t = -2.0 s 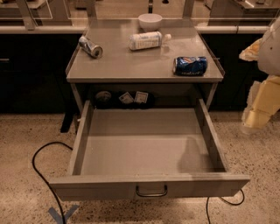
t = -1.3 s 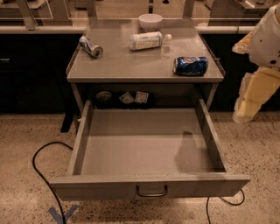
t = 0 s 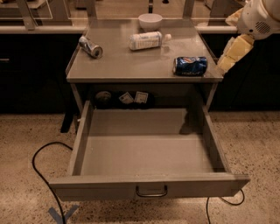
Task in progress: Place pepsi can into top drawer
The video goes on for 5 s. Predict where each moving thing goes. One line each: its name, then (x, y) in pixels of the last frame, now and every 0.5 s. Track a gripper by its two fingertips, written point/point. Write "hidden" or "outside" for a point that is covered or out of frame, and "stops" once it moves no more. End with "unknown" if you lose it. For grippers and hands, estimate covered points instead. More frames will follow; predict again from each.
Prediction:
robot gripper with yellow fingers: (218, 72)/(227, 21) (215, 73)/(222, 25) (211, 74)/(216, 30) (205, 75)/(210, 33) (196, 76)/(199, 35) (195, 77)/(200, 39) (193, 79)/(200, 43) (192, 81)/(198, 46) (190, 84)/(196, 51) (188, 81)/(194, 54) (187, 76)/(191, 59)

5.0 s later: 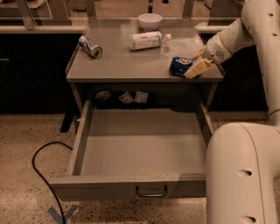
blue pepsi can: (186, 68) (180, 67) (177, 67) (172, 78) (167, 89) (163, 99) (160, 109) (160, 112) (161, 113) (159, 123) (157, 136)
robot gripper with yellow fingers: (187, 76)/(191, 59) (182, 76)/(187, 57) (180, 77)/(183, 56) (176, 88)/(178, 67) (172, 99)/(172, 78) (168, 109)/(168, 88) (164, 119)/(165, 99) (164, 122)/(166, 103) (163, 123)/(166, 104) (162, 132)/(164, 114) (161, 143)/(162, 126)

